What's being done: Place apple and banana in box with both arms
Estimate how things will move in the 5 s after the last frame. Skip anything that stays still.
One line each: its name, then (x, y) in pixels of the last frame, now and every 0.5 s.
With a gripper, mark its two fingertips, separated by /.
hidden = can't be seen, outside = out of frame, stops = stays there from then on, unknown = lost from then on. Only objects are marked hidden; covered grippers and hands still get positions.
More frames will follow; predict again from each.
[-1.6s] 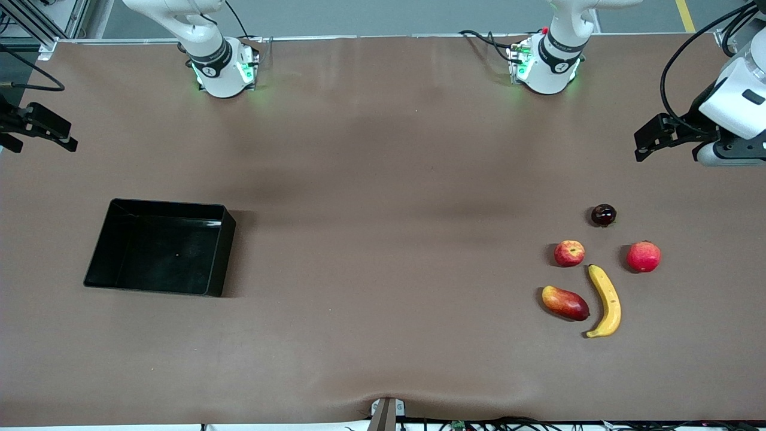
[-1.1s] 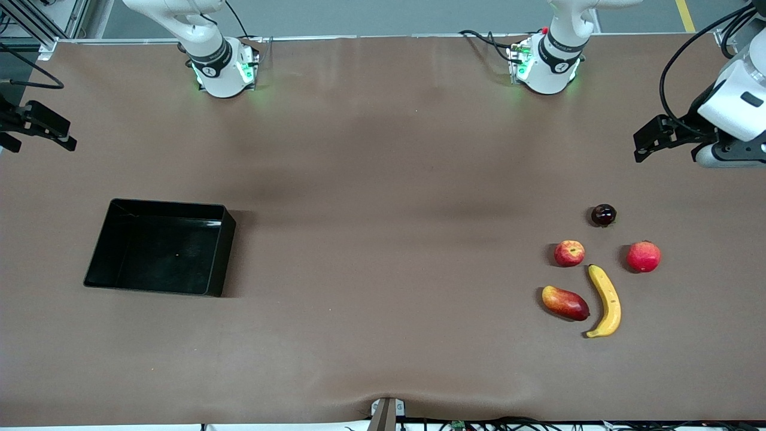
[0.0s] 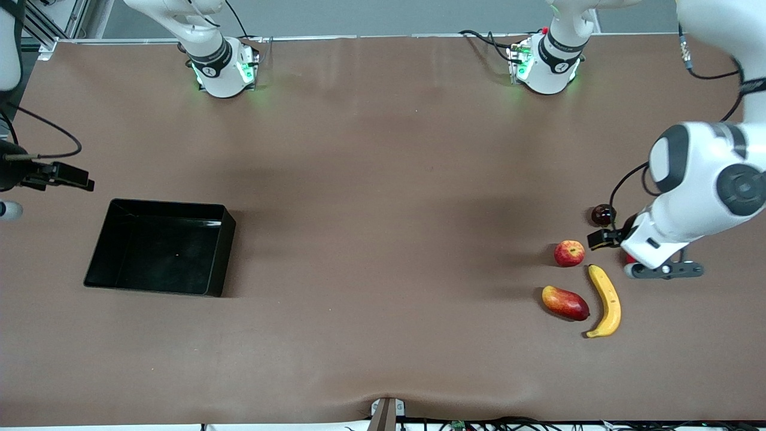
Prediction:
black box: (160, 247) (160, 247) (160, 247) (160, 247) (161, 244) (167, 237) (196, 232) (263, 225) (341, 223) (404, 230) (412, 237)
red-yellow apple: (570, 253) (570, 253) (570, 253) (572, 254) (580, 255) (590, 241) (594, 232) (592, 227) (584, 222) (579, 216) (570, 213)
robot's left gripper: (594, 247)/(633, 245) (571, 246)/(605, 245) (560, 252)/(592, 250) (560, 252)/(583, 251) (570, 254)/(595, 252) (578, 237)/(605, 236) (580, 226)/(609, 225) (578, 222)/(608, 222) (572, 217)/(602, 217) (565, 210)/(594, 208) (556, 209)/(586, 206)
robot's right gripper: (46, 186)/(91, 186) (59, 220)/(97, 221) (68, 247)/(102, 246) (86, 246)/(106, 245) (97, 245)/(100, 245) (101, 240)/(103, 240) (126, 235)/(128, 235) (196, 228)/(198, 228) (279, 227)/(281, 227) (340, 226)/(342, 226) (348, 231)/(355, 231)

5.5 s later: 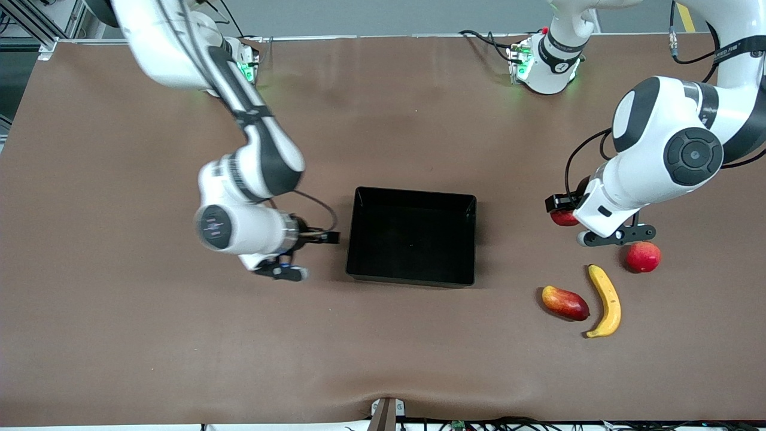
red-yellow apple: (565, 213) (552, 212) (529, 212) hidden hidden hidden hidden hidden hidden (432, 215) (432, 215)
robot's left gripper: (552, 209)/(581, 205) (539, 208)/(568, 203) (515, 209)/(543, 203) (482, 217)/(508, 208) (424, 222)/(448, 214) (414, 229)/(436, 221) (410, 223)/(433, 216) (419, 219)/(441, 212) (418, 221)/(448, 210) (485, 232)/(522, 224) (557, 246)/(595, 244)
robot's right gripper: (303, 234)/(334, 238) (214, 242)/(250, 245) (115, 242)/(161, 243) (1, 179)/(55, 180) (5, 135)/(59, 135) (14, 147)/(66, 146) (15, 150)/(67, 149) stops

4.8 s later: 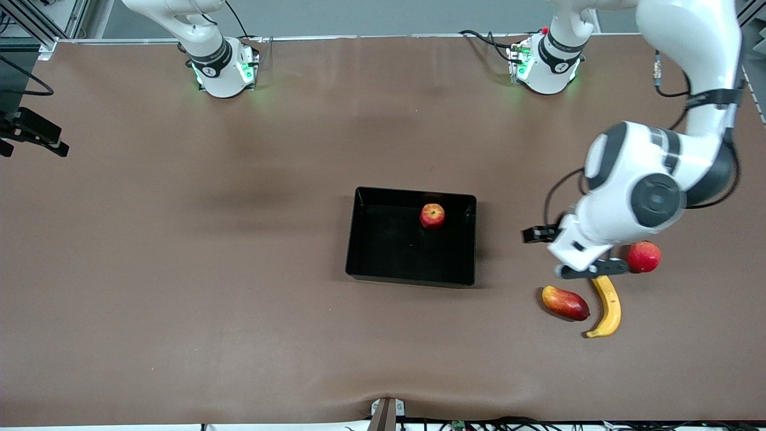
yellow banana: (607, 300) (607, 300) (607, 300) (608, 300) (609, 300) (582, 283) (555, 265) (500, 243) (420, 224) (397, 232) (393, 236)
robot's left gripper: (529, 239)/(567, 235) (589, 259)/(627, 257) (608, 277)/(645, 274) (602, 297)/(635, 294) (607, 304)/(628, 302) (614, 302)/(627, 301) (598, 272)/(612, 272) (495, 244)/(508, 242) (421, 226)/(434, 224) (394, 234)/(406, 233) (393, 237)/(404, 236)

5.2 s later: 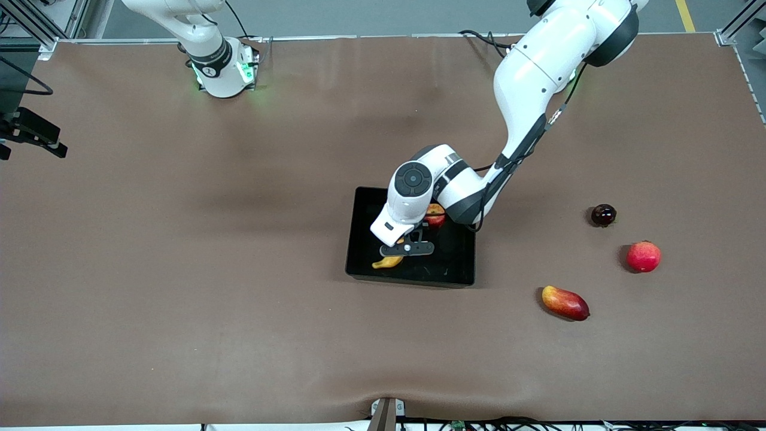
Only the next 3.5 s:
robot's left gripper: (391, 238)/(406, 237) (411, 258)/(446, 252) (509, 257)/(552, 244) (604, 223)/(654, 213) (640, 181)/(693, 175) (638, 151)/(692, 147) (621, 148)/(672, 147) (620, 150)/(671, 149)

